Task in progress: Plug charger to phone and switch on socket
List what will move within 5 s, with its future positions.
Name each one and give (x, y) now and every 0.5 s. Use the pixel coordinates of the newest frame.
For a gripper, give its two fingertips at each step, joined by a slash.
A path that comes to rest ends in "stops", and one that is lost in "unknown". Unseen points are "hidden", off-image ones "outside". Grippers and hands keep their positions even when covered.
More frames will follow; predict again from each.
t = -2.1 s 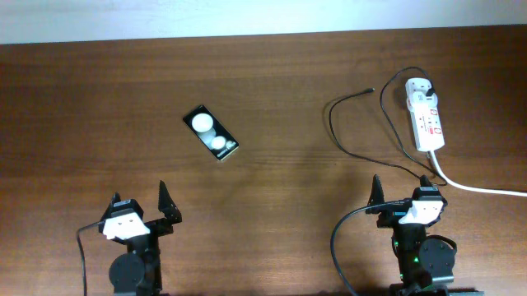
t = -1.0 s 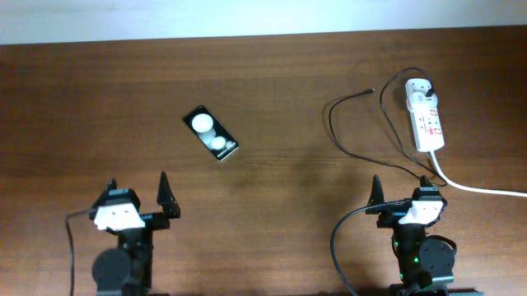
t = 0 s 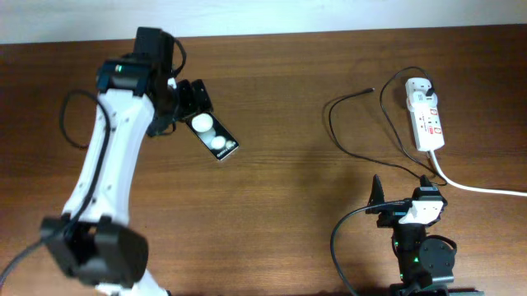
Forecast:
black smartphone: (211, 132) (211, 132) (211, 132) (211, 132) (209, 133) (209, 137) (193, 109) (187, 115) (208, 165) (223, 149) (225, 140)
robot's left gripper: (168, 127)/(206, 109) (186, 138)/(216, 116) (192, 139)/(220, 118) (197, 143)/(225, 123) (199, 142)/(221, 127) (199, 144)/(221, 130) (179, 112)/(206, 99) (126, 126)/(164, 110) (183, 182)/(210, 167) (218, 158)/(224, 136) (225, 148)/(221, 124)

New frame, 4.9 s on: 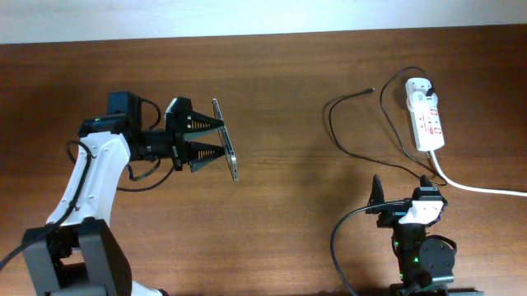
black smartphone: (225, 140) (225, 140) (225, 140) (225, 140) (226, 141) (225, 141) (224, 145) (296, 162) (284, 161) (259, 155) (244, 150)
robot's left gripper: (225, 147)/(222, 124) (225, 148)/(221, 124) (225, 148)/(221, 124) (225, 149)/(222, 125) (225, 149)/(222, 125) (225, 149)/(222, 125) (224, 152)/(219, 120) (165, 155)/(185, 146) (165, 189)/(187, 172) (221, 164)/(221, 142) (244, 156)/(244, 140)
robot's right gripper: (377, 176)/(421, 177) (369, 178)/(409, 177) (323, 223)/(334, 206) (320, 173)/(348, 166) (244, 202)/(274, 171) (213, 158)/(229, 148) (227, 151)/(227, 151) (325, 181)/(325, 181) (294, 174)/(294, 174) (262, 169)/(262, 170) (247, 161)/(247, 161)

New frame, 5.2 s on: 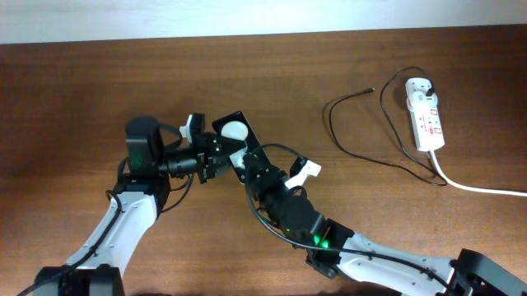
black smartphone: (241, 148) (235, 149) (230, 151) (225, 153) (225, 155) (225, 155) (225, 155) (225, 155) (225, 155) (224, 152) (223, 147)
black charger cable: (385, 132) (385, 132) (385, 132) (385, 132) (385, 132) (385, 132) (382, 143) (380, 148) (380, 148) (372, 153) (358, 162)
robot's left gripper: (243, 151)/(244, 144) (241, 141)/(241, 140) (223, 129)/(223, 128) (234, 148)/(234, 148) stops
robot's right gripper: (247, 159)/(247, 159) (238, 159)/(238, 160) (229, 171)/(240, 171) (301, 200)/(324, 198) (331, 145)/(353, 155) (345, 77)/(361, 92) (339, 99)/(339, 100) (307, 135)/(325, 136) (311, 132)/(318, 133) (315, 136)/(315, 136) (326, 155)/(326, 155)

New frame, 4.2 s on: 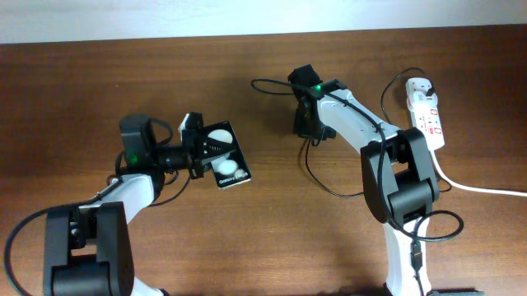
black smartphone: (225, 155) (224, 150) (223, 145) (222, 141) (221, 138) stops
black charger cable: (380, 148) (366, 157) (353, 166) (342, 170) (339, 169) stops
robot's left gripper: (234, 149)/(234, 149) (234, 149)/(234, 149) (233, 146)/(233, 145) (231, 131)/(231, 131) (231, 132)/(231, 132) (231, 131)/(231, 131) (231, 130)/(231, 130) (231, 130)/(231, 130) (231, 130)/(231, 130) (230, 129)/(229, 129) (231, 126)/(231, 126)
robot's right gripper: (312, 133)/(318, 134) (314, 144)/(315, 144) (299, 186)/(299, 186) (255, 204)/(255, 204) (246, 196)/(246, 196) (245, 195)/(245, 195) (245, 195)/(245, 194) (244, 194)/(244, 193) (244, 194)/(244, 194) (241, 191)/(241, 191) (237, 186)/(238, 186)

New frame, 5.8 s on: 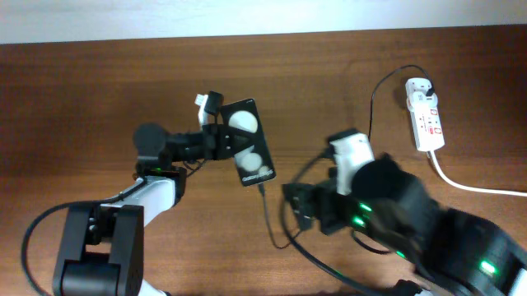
black smartphone: (248, 142) (276, 132) (283, 143) (289, 142) (294, 141) stops
black charger cable: (351, 173) (359, 172) (363, 173) stops
robot's left gripper: (257, 138)/(257, 138) (284, 128)/(284, 128) (287, 141)/(294, 140) (283, 138)/(305, 142) (235, 139)/(262, 138) (120, 178)/(172, 182) (90, 252)/(153, 257) (94, 255)/(156, 265) (83, 278)/(148, 285) stops
robot's right gripper: (282, 188)/(325, 172) (342, 205)/(390, 190) (343, 206)/(392, 192) (339, 205)/(388, 191) (316, 194)/(366, 185) (408, 164)/(435, 178) (452, 148)/(452, 148) (443, 109)/(444, 109) (437, 111)/(438, 111) (434, 112)/(434, 112) (444, 108)/(444, 108)

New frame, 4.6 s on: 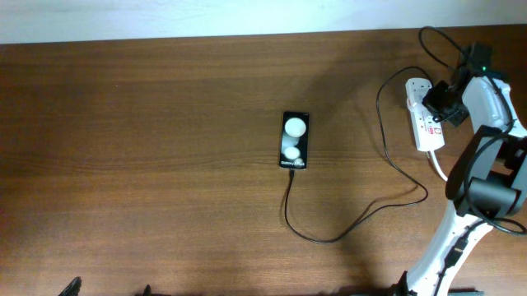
robot's left gripper: (83, 278)/(148, 285) (83, 279)/(148, 285) (83, 279)/(148, 285) (83, 279)/(148, 285) (83, 279)/(148, 286) outside (90, 253)/(155, 257) (142, 184)/(186, 187) stops
robot's right gripper: (433, 112)/(433, 112) (442, 109)/(442, 109) (432, 111)/(432, 111) (437, 106)/(437, 106) (442, 123)/(442, 123) outside (488, 60)/(488, 60) (488, 65)/(488, 65) (492, 79)/(494, 79) (490, 95)/(496, 92) outside

